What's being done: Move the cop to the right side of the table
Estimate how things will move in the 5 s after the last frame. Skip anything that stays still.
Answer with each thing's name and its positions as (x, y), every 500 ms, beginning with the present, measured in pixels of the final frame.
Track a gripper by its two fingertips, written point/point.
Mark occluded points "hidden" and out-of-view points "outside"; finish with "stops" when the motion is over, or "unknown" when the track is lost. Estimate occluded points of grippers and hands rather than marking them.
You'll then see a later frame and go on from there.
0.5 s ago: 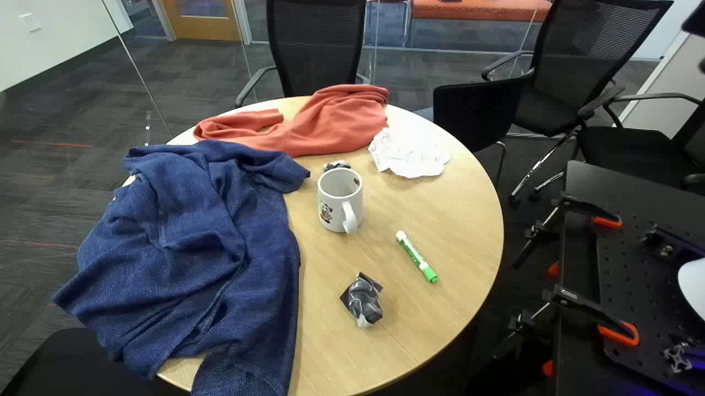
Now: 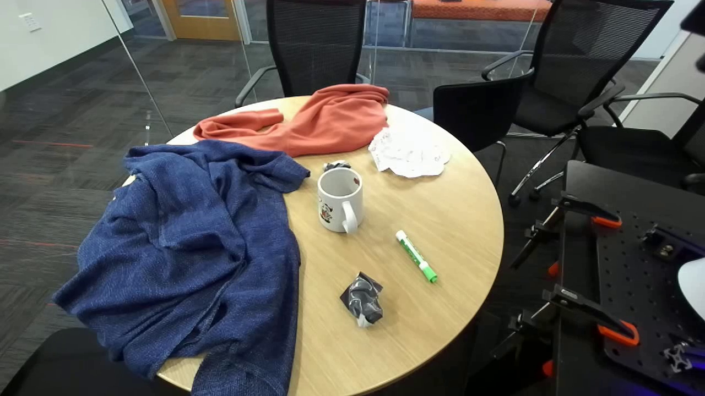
gripper: (690, 32)/outside (610, 16)/(591, 47) (487, 50)/(444, 79) (450, 77)/(405, 104) (447, 74)/(401, 101) (427, 74)/(380, 97) (401, 108)/(358, 128) (382, 141)/(342, 159) (379, 157)/(340, 174) (382, 167)/(345, 182) (383, 170)/(346, 186)

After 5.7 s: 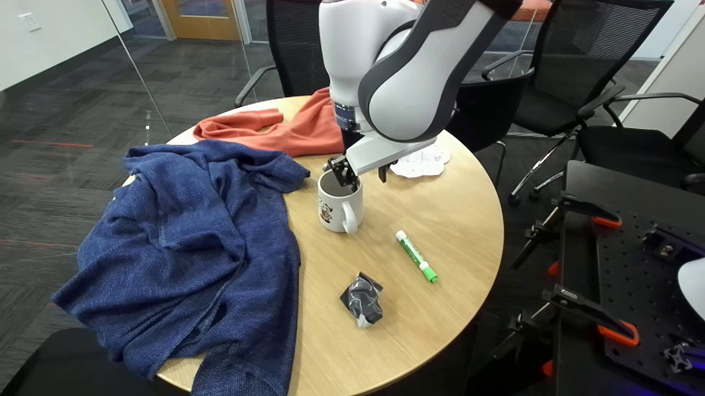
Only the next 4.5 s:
white printed mug: (340, 200) (343, 201) (358, 192) (382, 184) (406, 180) (427, 179) (436, 183) stops
gripper: (381, 179)/(355, 190) (366, 185)/(361, 187) (373, 177)/(369, 178) (402, 166)/(398, 167) (427, 165)/(424, 166) (449, 164)/(445, 165) (476, 175)/(456, 180) (487, 157)/(446, 164) (491, 127)/(447, 132) (493, 110)/(448, 113)

